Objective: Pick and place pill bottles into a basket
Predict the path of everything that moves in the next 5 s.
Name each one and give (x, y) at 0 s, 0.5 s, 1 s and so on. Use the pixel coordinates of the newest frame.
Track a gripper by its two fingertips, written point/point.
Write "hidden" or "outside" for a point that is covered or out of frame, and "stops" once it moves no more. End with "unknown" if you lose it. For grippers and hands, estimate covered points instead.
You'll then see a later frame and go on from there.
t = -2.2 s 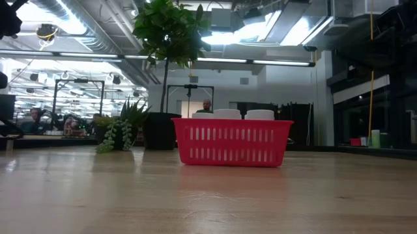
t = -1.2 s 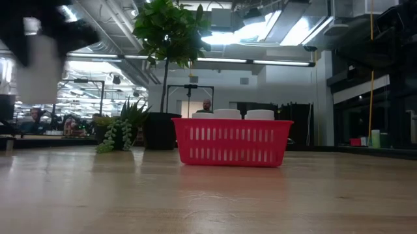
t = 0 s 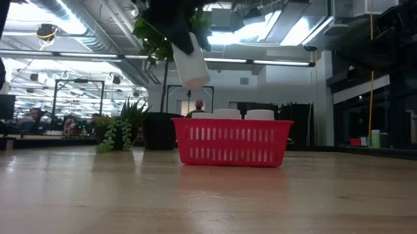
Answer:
white pill bottle: (190, 60) (193, 82) (190, 99) (189, 109) (189, 115) (190, 126) (191, 135) stops
red plastic basket: (232, 142) (232, 142) (230, 142) (227, 142) (226, 142) (223, 142) stops
robot's left gripper: (200, 64)/(190, 52) (201, 90)/(191, 81) (200, 101)/(190, 92) (200, 111)/(188, 104) (199, 118)/(188, 111) (201, 126)/(190, 120) (203, 115)/(189, 104) (202, 42)/(194, 29) (142, 0)/outside (120, 4)/outside (111, 45)/(95, 24)

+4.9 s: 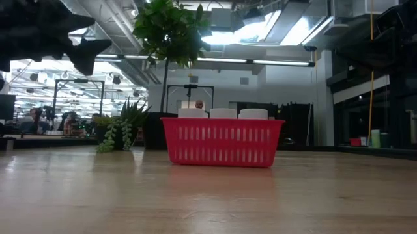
robot's left gripper: (111, 43)/(96, 23) (113, 70)/(102, 54) (111, 37)/(94, 21) (111, 57)/(98, 45) (114, 72)/(102, 62) stops
robot's right gripper: (343, 41)/(340, 43) (343, 41)/(340, 43) (343, 41)/(340, 43) (343, 41)/(340, 43) (343, 41)/(340, 43) (343, 41)/(340, 43) (343, 41)/(340, 43) (343, 41)/(340, 43) (350, 36)/(347, 38) (354, 34)/(351, 36) (354, 34)/(351, 36)

